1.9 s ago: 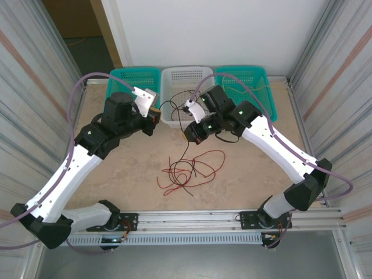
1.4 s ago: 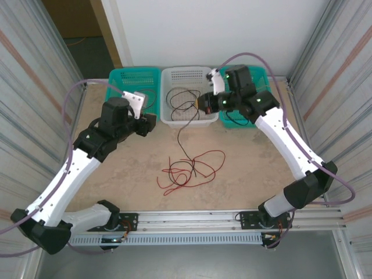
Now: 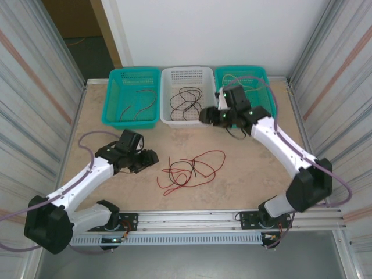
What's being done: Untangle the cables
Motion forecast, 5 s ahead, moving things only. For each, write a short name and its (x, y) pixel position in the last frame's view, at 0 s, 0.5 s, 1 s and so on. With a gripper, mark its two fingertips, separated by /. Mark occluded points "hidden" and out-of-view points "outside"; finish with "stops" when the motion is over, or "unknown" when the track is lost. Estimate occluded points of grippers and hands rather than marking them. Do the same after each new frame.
red cable: (208, 162) (208, 162) (208, 162) (206, 160) (202, 152) (193, 147) (188, 147) (186, 148) (176, 135) (169, 124) (166, 121)
robot's left gripper: (148, 166)/(157, 161) (161, 171)/(169, 168) (164, 165)/(172, 162) (163, 157)/(170, 154) (169, 151)/(177, 148) (175, 138)/(183, 135) (172, 134)/(180, 134) (178, 141)/(180, 141) (174, 135)/(174, 135) (164, 126)/(164, 126) (166, 125)/(167, 125)
robot's right gripper: (201, 117)/(211, 119) (210, 160)/(220, 161) (220, 158)/(230, 160) (223, 155)/(224, 155) (219, 143)/(220, 143) (211, 133)/(211, 133) (203, 134)/(204, 134) (200, 135)/(200, 135) (198, 133)/(212, 126) (174, 140)/(185, 133) (162, 144)/(169, 138)

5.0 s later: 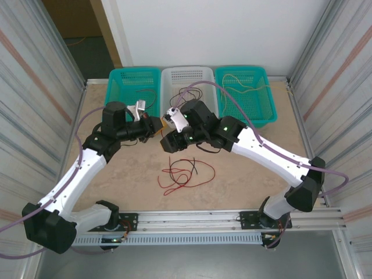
red cable: (166, 121) (161, 116) (156, 112) (147, 108) (138, 96) (137, 98) stops
robot's left gripper: (166, 125)/(167, 125) (161, 119)/(161, 119) (150, 116)/(150, 116) (138, 109)/(139, 109) (132, 90)/(132, 90) (128, 90)/(131, 84) (133, 108)/(140, 102) (151, 164)/(158, 161) (154, 167)/(161, 163) (156, 160)/(163, 157) (162, 157)/(168, 154)
robot's right gripper: (162, 144)/(169, 138) (168, 134)/(168, 134) (159, 126)/(160, 126) (174, 120)/(182, 121) (194, 124)/(206, 126) (199, 128)/(210, 130) (198, 139)/(209, 141) (186, 164)/(195, 163) (203, 166)/(212, 165) (210, 170)/(215, 169) (212, 169)/(212, 169)

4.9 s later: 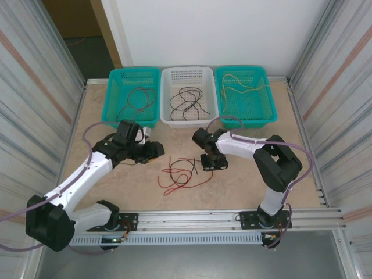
red cable: (191, 173) (187, 158) (184, 133) (183, 128) (182, 125) (175, 132) (171, 138) (171, 137) (174, 132) (171, 128) (157, 106)
black cable: (184, 170) (183, 166) (180, 155) stops
red cable: (174, 180) (175, 177) (177, 171) stops
robot's left gripper: (159, 156)/(165, 153) (173, 155)/(179, 153) (186, 129)/(192, 129) (199, 124)/(202, 128) (200, 125)/(201, 126) (185, 123)/(186, 123) (183, 131)/(183, 131) (183, 132)/(183, 133) (182, 131)/(182, 131) (180, 128)/(181, 128) (152, 100)/(153, 100)
robot's right gripper: (211, 169)/(213, 169) (208, 153)/(208, 153) (204, 122)/(204, 122) (202, 114)/(203, 114) (201, 112)/(202, 112) (202, 123)/(209, 126) (192, 116)/(203, 119) (186, 114)/(194, 115) (187, 109)/(187, 109) (180, 106)/(180, 106) (206, 101)/(211, 107)

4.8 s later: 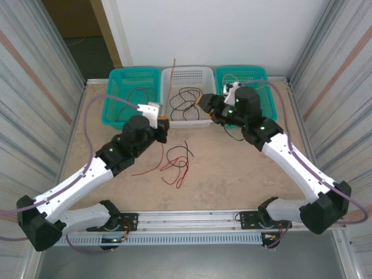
red cable: (163, 121) (146, 74) (141, 66) (142, 97) (143, 105) stops
black cable: (180, 155) (180, 155) (180, 155) (180, 155) (180, 155) (180, 155) (180, 154) (181, 148) (182, 142) (179, 131) (180, 128)
red cable: (177, 171) (177, 171) (177, 171) (177, 171) (177, 171) (177, 171) (177, 170) (179, 167) (181, 163) (188, 166) (188, 166)
robot's left gripper: (167, 119)/(167, 119) (146, 63)/(146, 63) (143, 61)/(144, 61) (138, 67)/(149, 67) (149, 101)/(159, 100) (162, 164)/(169, 162) (169, 161)/(173, 160) (173, 151)/(173, 151) (174, 140)/(174, 140) (166, 129)/(167, 129) (166, 126)/(167, 126)
robot's right gripper: (197, 101)/(202, 107) (204, 116)/(209, 119) (200, 123)/(205, 126) (200, 127)/(205, 130) (187, 139)/(197, 141) (193, 145)/(202, 147) (197, 145)/(205, 147) (195, 144)/(205, 146) (187, 152)/(197, 155) (198, 154)/(207, 158) (202, 124)/(213, 125)

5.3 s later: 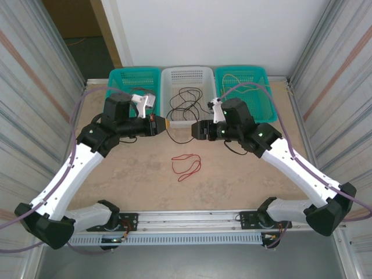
black cable: (181, 126) (181, 123) (178, 120) (179, 129) (185, 143) (183, 146) (179, 147) (176, 137) (180, 133) (183, 135) (187, 124)
robot's left gripper: (169, 124)/(169, 124) (172, 122)/(172, 122) (167, 118)/(168, 118) (162, 115)/(164, 114) (167, 129)/(173, 123) (174, 144)/(178, 134) (175, 140)/(176, 131) (178, 135)/(178, 135) (168, 124)/(168, 124) (153, 102)/(153, 102) (127, 97)/(151, 109)
robot's right gripper: (192, 129)/(202, 128) (175, 145)/(187, 137) (175, 146)/(182, 141) (174, 142)/(175, 142) (179, 148)/(179, 148) (177, 150)/(177, 150) (171, 147)/(172, 147) (173, 139)/(173, 139) (186, 134)/(187, 134) (186, 161)/(186, 161) (194, 137)/(194, 137)

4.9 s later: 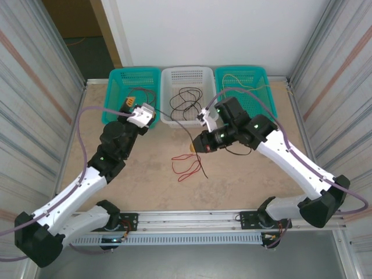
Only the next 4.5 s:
black cable: (184, 134) (202, 85) (195, 71) (189, 97) (188, 102) stops
red cable: (188, 166) (188, 166) (188, 166) (188, 166) (188, 166) (188, 165) (188, 164) (190, 140) (189, 137) (187, 140)
robot's left gripper: (136, 99)/(151, 108) (104, 110)/(129, 109) (124, 131)/(138, 126) (135, 141)/(147, 135) (153, 155)/(162, 151) (165, 169)/(173, 165) (175, 167)/(175, 166) (175, 135)/(175, 136) (168, 129)/(168, 129) (167, 129)/(167, 129)
robot's right gripper: (191, 149)/(192, 149) (193, 89)/(193, 89) (188, 66)/(188, 66) (183, 94)/(193, 92) (186, 133)/(196, 130) (199, 147)/(209, 147) (199, 144)/(206, 144) (205, 129)/(214, 130) (201, 118)/(211, 119) (192, 129)/(201, 132)

